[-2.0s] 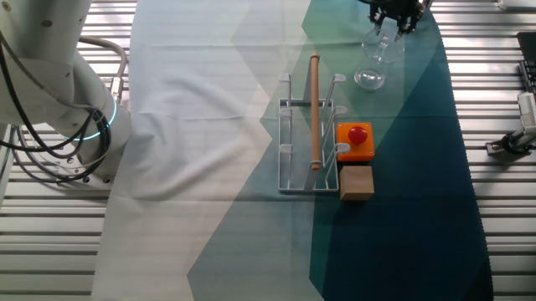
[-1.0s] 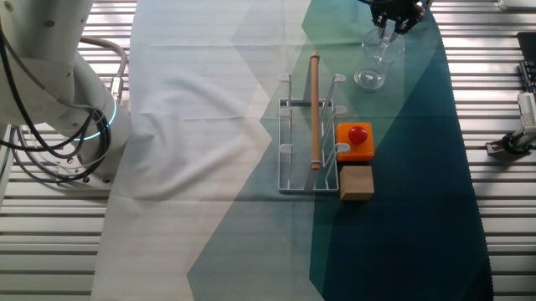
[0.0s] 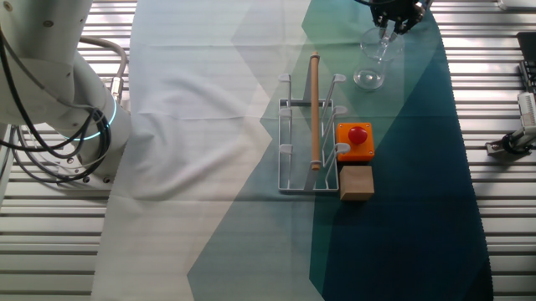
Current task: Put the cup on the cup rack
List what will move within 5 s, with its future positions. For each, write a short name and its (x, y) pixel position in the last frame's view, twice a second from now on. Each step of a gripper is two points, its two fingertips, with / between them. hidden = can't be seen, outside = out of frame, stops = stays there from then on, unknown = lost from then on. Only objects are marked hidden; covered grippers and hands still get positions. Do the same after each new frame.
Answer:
clear plastic cup: (376, 59) (375, 59) (371, 56) (368, 53) (365, 48) (363, 42) (360, 38) (364, 37) (367, 36) stops
gripper: (383, 40)/(390, 42) (383, 40)/(389, 42) (381, 37)/(387, 39) (377, 34)/(383, 37) (377, 30)/(383, 32) (376, 22)/(381, 25) (372, 17)/(378, 20) (377, 17)/(383, 20) (380, 17)/(385, 20) (382, 14)/(388, 17) (382, 13)/(388, 16)

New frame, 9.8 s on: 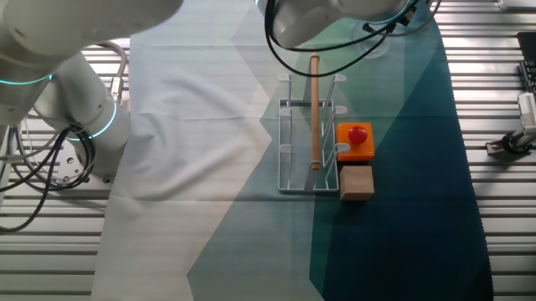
clear plastic cup: (373, 38) (372, 54) (365, 62) (351, 57) (340, 52) stops
gripper: (382, 13)/(388, 16) (384, 15)/(389, 17) (380, 13)/(393, 18) (378, 12)/(393, 18) (380, 14)/(395, 19) (373, 10)/(388, 17) (378, 16)/(386, 20) (377, 16)/(383, 21) (370, 15)/(376, 20) (364, 16)/(370, 21) (365, 16)/(371, 21)

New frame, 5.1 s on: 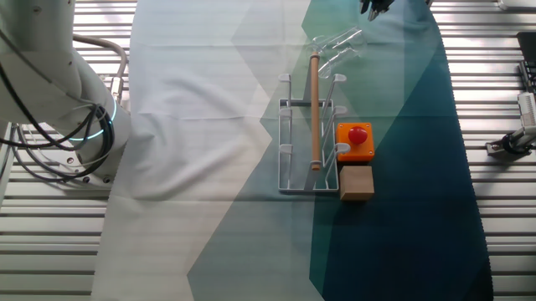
gripper: (364, 17)/(370, 21) (366, 16)/(371, 20) (365, 16)/(371, 21) (366, 16)/(371, 20) (352, 15)/(357, 19) (343, 11)/(347, 16) (341, 10)/(345, 15) (338, 13)/(342, 18) stops

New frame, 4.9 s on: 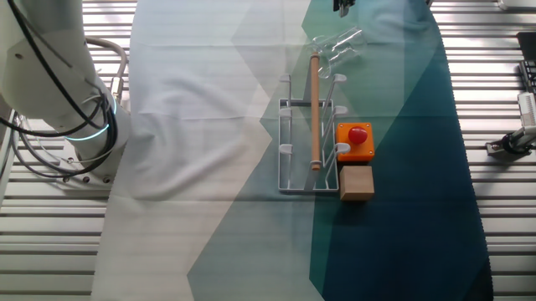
gripper: (337, 15)/(342, 18) (336, 15)/(341, 18) (337, 15)/(342, 18) (337, 15)/(342, 18) (337, 15)/(342, 19) (329, 28)/(334, 32) (331, 30)/(336, 34) (328, 34)/(333, 37) (328, 35)/(332, 39) (327, 37)/(332, 41) (325, 39)/(330, 42)

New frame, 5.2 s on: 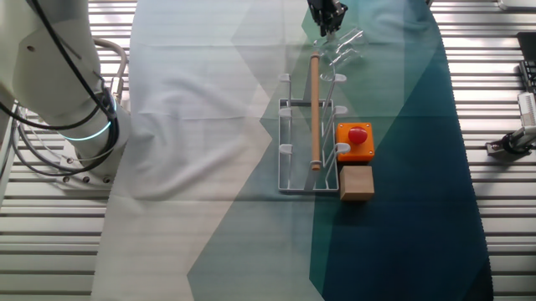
clear plastic cup: (339, 52) (339, 52) (341, 52) (343, 53) (343, 53) (343, 53) (345, 54) (346, 55) (347, 55) (348, 58) (352, 60)

